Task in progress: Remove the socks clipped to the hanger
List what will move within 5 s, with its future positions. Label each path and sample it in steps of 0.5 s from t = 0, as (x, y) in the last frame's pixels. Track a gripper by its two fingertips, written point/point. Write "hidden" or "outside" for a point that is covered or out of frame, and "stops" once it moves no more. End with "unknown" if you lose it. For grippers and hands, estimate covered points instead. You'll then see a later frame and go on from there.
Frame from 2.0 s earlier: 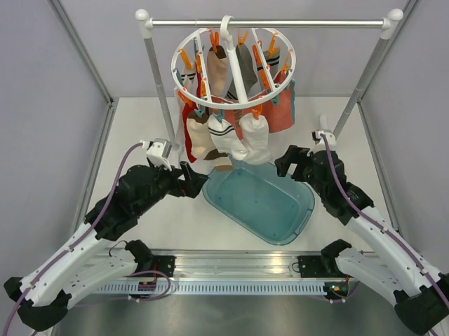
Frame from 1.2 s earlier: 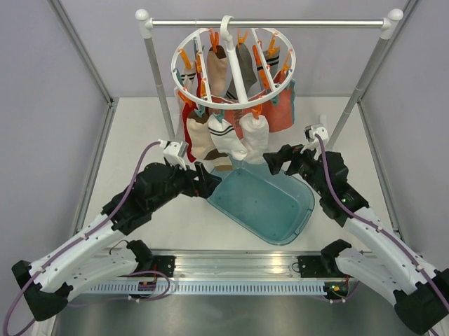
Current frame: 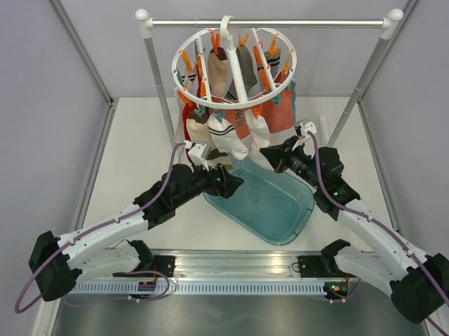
plain white sock: (260, 141) (258, 149) (257, 151) (255, 151) (255, 152) (255, 153) (255, 154) (251, 174) (250, 195) (257, 195) (260, 199)
robot's left gripper: (224, 173)/(242, 179) (240, 170)/(255, 178) (252, 173)/(253, 174) (254, 176)/(254, 176) (254, 177)/(254, 177) (254, 178)/(254, 178) (254, 178)/(254, 178) (254, 180)/(254, 180) (254, 184)/(263, 188) (243, 184)/(255, 191) (213, 167)/(226, 173)
robot's right gripper: (261, 149)/(261, 149) (258, 158)/(258, 158) (258, 160)/(258, 160) (263, 148)/(277, 140) (253, 122)/(271, 113) (242, 117)/(262, 108) (242, 112)/(262, 104) (253, 106)/(258, 104) stops

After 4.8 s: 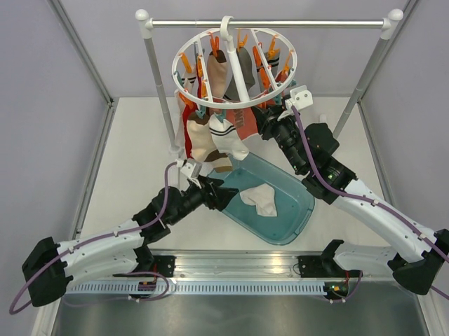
white sock with black stripes: (227, 137) (227, 137) (227, 137) (232, 141) (233, 142) (232, 143) (232, 142) (231, 142) (233, 145) (242, 178) (242, 189)
beige and brown sock: (206, 143) (206, 143) (206, 143) (209, 143) (211, 143) (212, 144) (210, 141) (209, 142) (209, 141) (207, 142) (218, 142)
robot's left gripper: (224, 180)/(237, 188) (209, 152)/(223, 158) (220, 143)/(230, 149) (232, 151)/(232, 151) (234, 155)/(234, 155) (234, 156)/(234, 156) (234, 157)/(234, 157) (235, 158)/(235, 158) (236, 160)/(236, 160) (245, 172)/(249, 175) (223, 159)/(237, 167)
robot's right gripper: (254, 105)/(260, 103) (254, 105)/(260, 103) (253, 106)/(259, 104) (249, 110)/(262, 105) (242, 132)/(262, 119) (223, 130)/(242, 115) (217, 120)/(236, 106) (218, 116)/(230, 107) (221, 110)/(226, 107) (228, 110)/(234, 106) (230, 111)/(236, 107)

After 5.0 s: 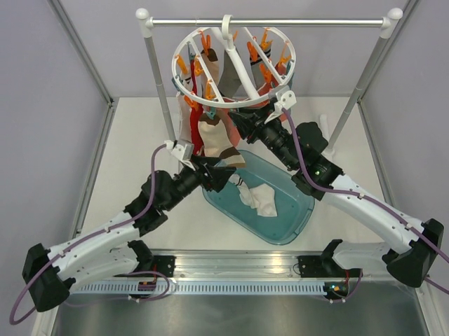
beige and brown sock: (219, 142) (215, 144) (220, 144) (217, 145) (222, 144) (226, 146) (229, 151) (230, 153) (229, 153) (229, 153) (232, 164)
robot's left gripper: (221, 158)/(235, 166) (195, 165)/(213, 166) (203, 161)/(219, 162) (207, 157)/(222, 158) (218, 151)/(219, 151) (222, 154)/(222, 154) (226, 160)/(226, 160) (227, 163)/(227, 163) (227, 163)/(227, 163) (227, 163)/(227, 163) (233, 168)/(233, 168)
robot's right gripper: (231, 111)/(236, 107) (233, 112)/(239, 108) (235, 111)/(240, 108) (235, 111)/(240, 108) (235, 112)/(241, 108) (240, 128)/(256, 117) (220, 142)/(234, 126) (213, 130)/(227, 113) (208, 124)/(222, 108) (216, 110)/(220, 106) (220, 107)/(224, 103)

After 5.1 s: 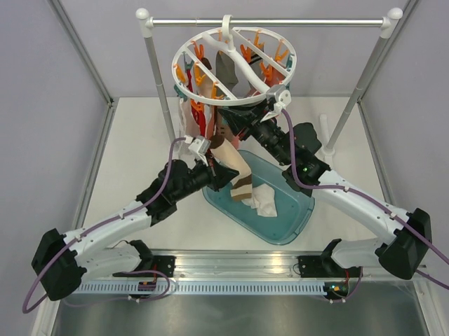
beige and brown sock: (234, 167) (247, 191) (251, 202) stops
red sock: (202, 135) (206, 138) (206, 138) (208, 137) (207, 136) (208, 140) (218, 143) (235, 148) (241, 149) (244, 149) (246, 149)
plain white sock: (189, 129) (190, 131) (191, 131) (192, 131) (192, 130) (192, 130) (192, 135) (198, 138) (203, 139) (204, 138) (209, 139)
red sock: (189, 90) (192, 92) (192, 92) (193, 92) (194, 92) (194, 92) (190, 103) (181, 110) (185, 109) (185, 105) (186, 111)
robot's left gripper: (238, 172)/(238, 172) (251, 183)/(260, 187) (241, 172)/(252, 181) (208, 166)/(219, 168) (205, 166)/(218, 166) (210, 160)/(210, 160) (219, 162)/(219, 162) (238, 165)/(238, 165) (246, 168)/(246, 168) (250, 168)/(250, 168) (251, 169)/(251, 169)
robot's right gripper: (221, 107)/(225, 104) (222, 108)/(227, 105) (223, 108)/(227, 105) (223, 108)/(227, 104) (223, 108)/(228, 104) (224, 108)/(228, 105) (237, 108)/(242, 105) (249, 110)/(254, 107) (251, 116)/(266, 110) (240, 122)/(257, 113) (227, 121)/(244, 112)

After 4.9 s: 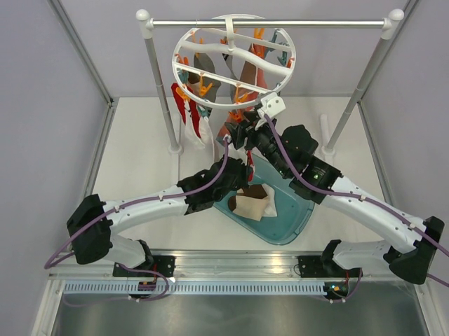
red sock: (246, 149) (248, 150) (248, 153) (261, 178) (271, 200) (271, 195) stops
plain white sock: (208, 139) (212, 139) (213, 139) (213, 138) (213, 138) (214, 138) (216, 139) (217, 139) (220, 141) (224, 144) (226, 146)
robot's left gripper: (251, 169)/(251, 169) (253, 170)/(253, 170) (253, 170)/(253, 170) (259, 176)/(259, 176) (258, 190)/(270, 199) (241, 182)/(250, 191) (216, 174)/(232, 177) (230, 171)/(233, 171) (241, 170)/(241, 170) (249, 173)/(249, 173) (252, 174)/(252, 174)
robot's right gripper: (227, 122)/(244, 112) (225, 117)/(246, 107) (235, 110)/(243, 107) (238, 107)/(244, 105) (238, 107)/(245, 104) (240, 106)/(246, 104) (241, 106)/(248, 103) (241, 107)/(248, 104) (245, 109)/(257, 104) (237, 124)/(256, 111) (215, 123)/(234, 110)

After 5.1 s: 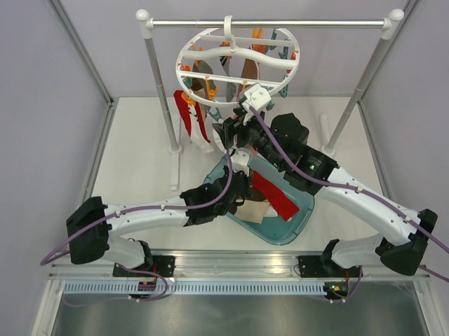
plain white sock: (226, 146) (229, 146) (235, 148) (238, 151) (244, 163) (261, 186) (263, 196) (259, 196) stops
red sock: (189, 116) (189, 116) (188, 120) (189, 124) (191, 124) (192, 127) (192, 129) (196, 132) (197, 132) (198, 133) (202, 136)
robot's left gripper: (252, 174)/(252, 174) (254, 176)/(254, 176) (257, 179)/(257, 179) (260, 180)/(260, 180) (260, 181)/(260, 181) (260, 183)/(270, 188) (258, 179)/(274, 189) (217, 156)/(237, 162) (202, 149)/(219, 151) (214, 150)/(228, 153) (226, 153)/(226, 153)
robot's right gripper: (214, 123)/(233, 109) (210, 125)/(230, 110) (213, 119)/(234, 107) (217, 115)/(235, 106) (224, 110)/(230, 107) (228, 108)/(233, 105) (233, 107)/(239, 104) (239, 106)/(245, 103) (241, 107)/(247, 104) (241, 107)/(247, 104) (245, 107)/(251, 105)

